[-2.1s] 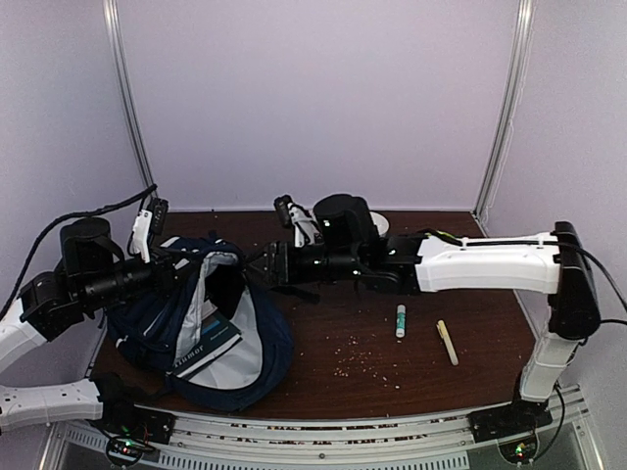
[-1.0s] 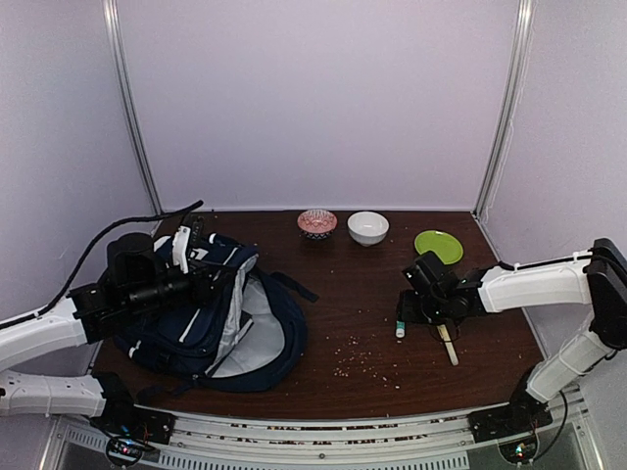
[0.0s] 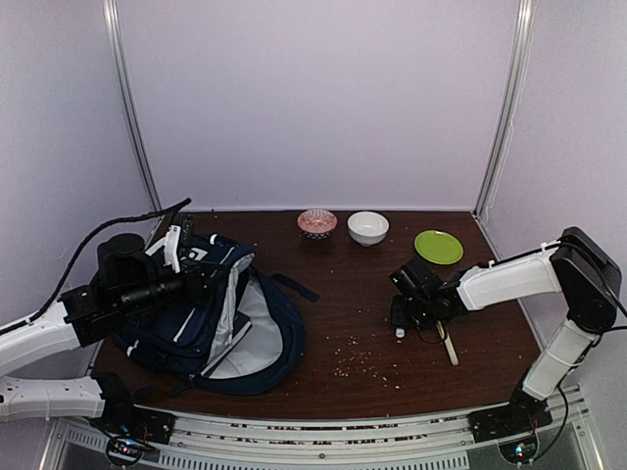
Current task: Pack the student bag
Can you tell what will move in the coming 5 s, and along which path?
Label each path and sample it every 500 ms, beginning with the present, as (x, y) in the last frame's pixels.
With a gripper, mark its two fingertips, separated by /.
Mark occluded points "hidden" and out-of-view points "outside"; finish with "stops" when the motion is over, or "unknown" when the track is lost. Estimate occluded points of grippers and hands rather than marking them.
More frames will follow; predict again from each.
green and white glue stick: (401, 321) (405, 320) (349, 289) (255, 307) (251, 307) (250, 307) (248, 307) (248, 306) (248, 306) (248, 306) hidden
left gripper: (224, 276)/(223, 272) (224, 276)/(223, 272) (220, 275)/(219, 271) (215, 275)/(214, 272) (211, 277)/(210, 273) (211, 277)/(210, 273) (212, 278)/(211, 274) (213, 278)/(212, 274) (217, 278)/(216, 274) (219, 278)/(218, 274) (222, 275)/(221, 271)
right gripper: (393, 322)/(407, 320) (400, 321)/(409, 319) (342, 288)/(345, 281) (248, 305)/(253, 299) (247, 306)/(254, 302) (244, 306)/(252, 302) (242, 306)/(250, 302) (245, 299)/(253, 291) (260, 306)/(258, 291) (277, 353)/(268, 337) (282, 344)/(277, 336)

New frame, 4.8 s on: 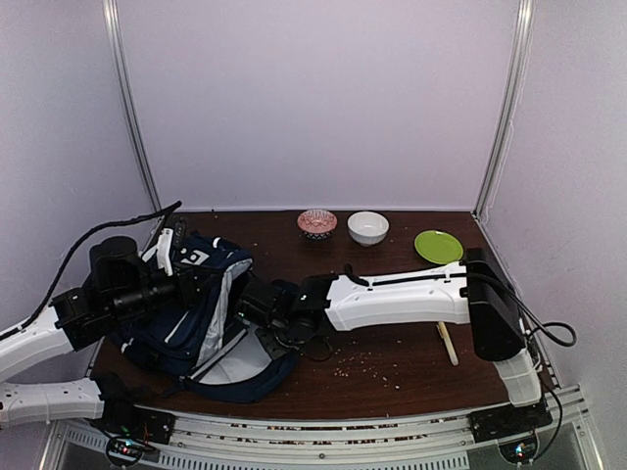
navy blue backpack: (202, 320) (218, 314) (232, 318) (232, 318) (231, 319) (226, 320) (222, 322) stops
green and white glue stick: hidden hidden (275, 295) (276, 296) (274, 298) (269, 301) (264, 305) stops
dark teal book: (208, 334) (230, 324) (245, 328) (245, 328) (243, 329) (236, 332) (229, 334) stops
left gripper: (218, 279)/(217, 275) (232, 266)/(231, 262) (254, 273)/(253, 269) (257, 273)/(256, 269) (250, 273)/(249, 269) (237, 276)/(236, 272) (230, 280)/(229, 276) stops
right gripper: (273, 358)/(266, 350) (301, 315)/(298, 308) (325, 305)/(324, 299) (331, 310)/(326, 298) (386, 312)/(381, 295) (422, 325)/(420, 308) (428, 336)/(431, 322) (435, 339)/(444, 330) (431, 343)/(444, 339) (433, 350)/(445, 348) (435, 352)/(446, 351)

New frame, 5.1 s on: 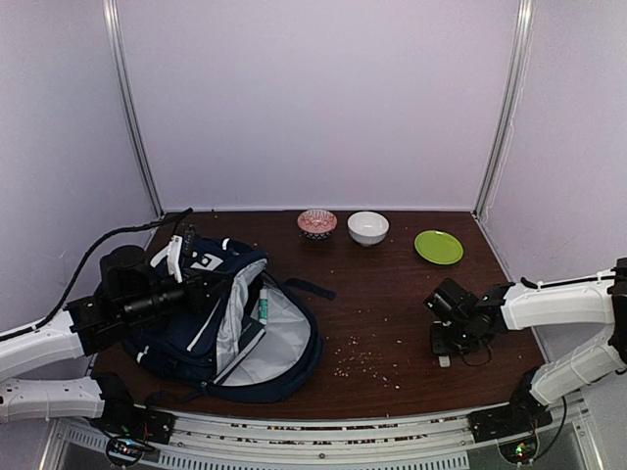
navy blue backpack: (220, 322) (220, 322) (219, 323) (218, 323) (218, 323) (218, 323) (218, 323) (219, 323) (239, 321) (264, 322) (268, 320)
green and white glue stick: (264, 305) (264, 305) (262, 307) (261, 307) (261, 307) (261, 307) (261, 307) (262, 308) (285, 310) hidden hidden
yellow highlighter: (441, 344) (386, 301) (325, 318) (275, 333) (277, 341) (277, 342) (277, 342) (277, 340) (299, 340) (327, 345) hidden
dark teal book: (227, 335) (227, 335) (226, 335) (224, 336) (224, 336) (224, 336) (224, 336) (225, 336) (248, 338) hidden hidden
left gripper: (228, 284)/(227, 280) (229, 283)/(228, 279) (227, 284)/(226, 280) (225, 284)/(224, 280) (227, 285)/(226, 281) (228, 285)/(227, 281) (231, 286)/(230, 282) (247, 284)/(246, 280) (272, 286)/(271, 282) (316, 289)/(317, 285) (264, 278)/(264, 263)
right gripper: (436, 352)/(447, 351) (379, 307)/(381, 300) (318, 324)/(324, 318) (268, 338)/(278, 333) (269, 336)/(284, 331) (296, 319)/(286, 298) (298, 321)/(288, 300) (299, 320)/(295, 310) (330, 317)/(328, 310) (361, 324)/(361, 317) (363, 326)/(363, 319)

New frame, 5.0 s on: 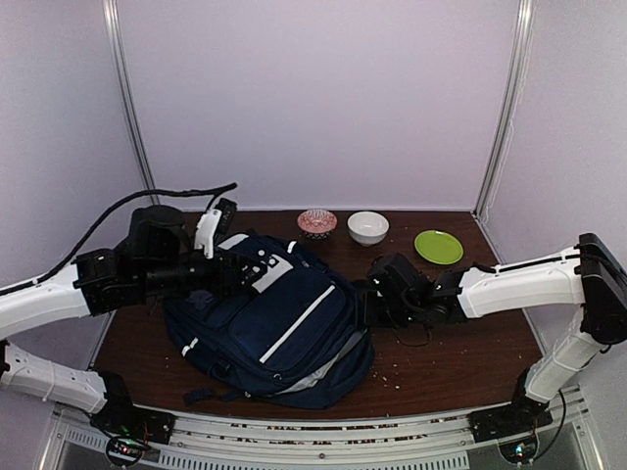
navy blue backpack: (268, 320) (268, 320) (268, 320) (268, 316) (267, 306) (265, 297) (264, 296) (259, 295) stops
left gripper: (263, 278)/(263, 262) (205, 309)/(200, 295) (200, 325)/(193, 312) (200, 333)/(195, 323) (200, 324)/(197, 319) (203, 312)/(200, 309) (205, 309)/(202, 305) (199, 307)/(196, 303) (194, 305)/(191, 301) (197, 307)/(194, 303) (191, 309)/(183, 297)
right gripper: (363, 326)/(363, 319) (358, 326)/(358, 319) (357, 326)/(357, 319) (355, 317)/(355, 310) (352, 297)/(351, 290) (353, 282)/(352, 273) (350, 283)/(352, 269) (334, 280)/(336, 269) (319, 276)/(321, 269) (331, 281)/(333, 268) (320, 333)/(322, 316)

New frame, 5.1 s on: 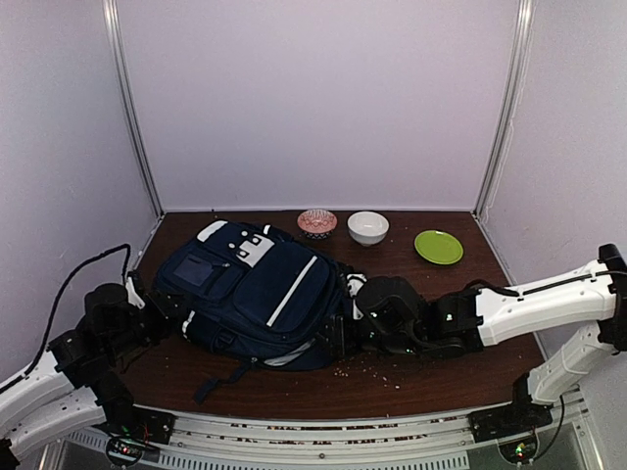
navy blue backpack: (254, 295) (253, 295) (253, 295) (252, 295) (251, 293) (247, 287) (226, 279) (230, 285) (234, 280) stops
left gripper: (189, 309)/(179, 296) (189, 348)/(182, 336) (194, 343)/(186, 329) (199, 337)/(191, 325) (197, 328)/(191, 321) (191, 312)/(188, 308) (172, 307)/(168, 303) (186, 313)/(182, 309) (195, 307)/(191, 303) stops
right gripper: (315, 347)/(318, 329) (314, 350)/(316, 337) (322, 344)/(324, 333) (329, 339)/(331, 330) (328, 327)/(331, 321) (315, 306)/(317, 300) (299, 274)/(301, 268) (323, 290)/(326, 278) (259, 333)/(262, 322) (256, 338)/(260, 324) (253, 333)/(257, 323)

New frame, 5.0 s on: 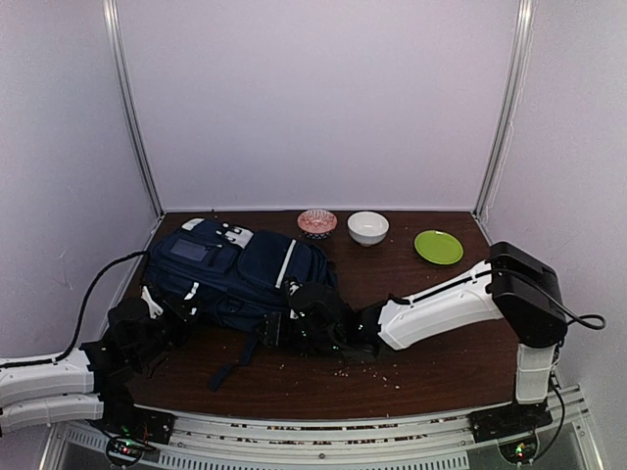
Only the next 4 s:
right gripper: (253, 333)/(257, 323) (252, 329)/(254, 322) (253, 327)/(256, 321) (262, 329)/(264, 320) (260, 320)/(264, 312) (259, 317)/(263, 309) stops

